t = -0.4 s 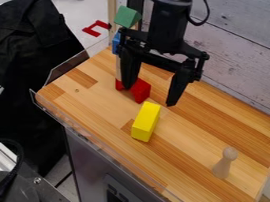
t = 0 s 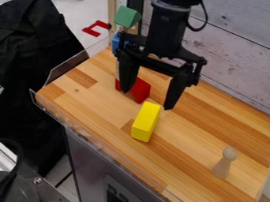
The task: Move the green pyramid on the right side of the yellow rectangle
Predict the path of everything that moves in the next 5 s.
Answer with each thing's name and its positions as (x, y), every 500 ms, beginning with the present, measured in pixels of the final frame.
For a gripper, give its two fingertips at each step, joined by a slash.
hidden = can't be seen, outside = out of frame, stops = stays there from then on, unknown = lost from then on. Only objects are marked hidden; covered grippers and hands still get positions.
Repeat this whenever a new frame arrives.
black robot gripper: (125, 92)/(168, 108) (113, 54)/(156, 69) (101, 17)/(143, 29) (92, 2)/(133, 12) (86, 1)/(124, 9) (91, 3)/(128, 11) (94, 5)/(131, 13) (96, 8)/(131, 15) (102, 16)/(134, 22) (109, 23)/(135, 28) (111, 22)/(135, 26)

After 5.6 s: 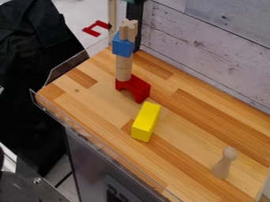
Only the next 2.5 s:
green triangular block: (130, 0) (180, 49) (211, 104) (214, 123) (208, 133) (204, 142)
black robot gripper: outside (161, 57)/(191, 66) (193, 110)/(221, 122) (196, 128)/(222, 141) (192, 138)/(216, 150) (189, 146)/(211, 157)

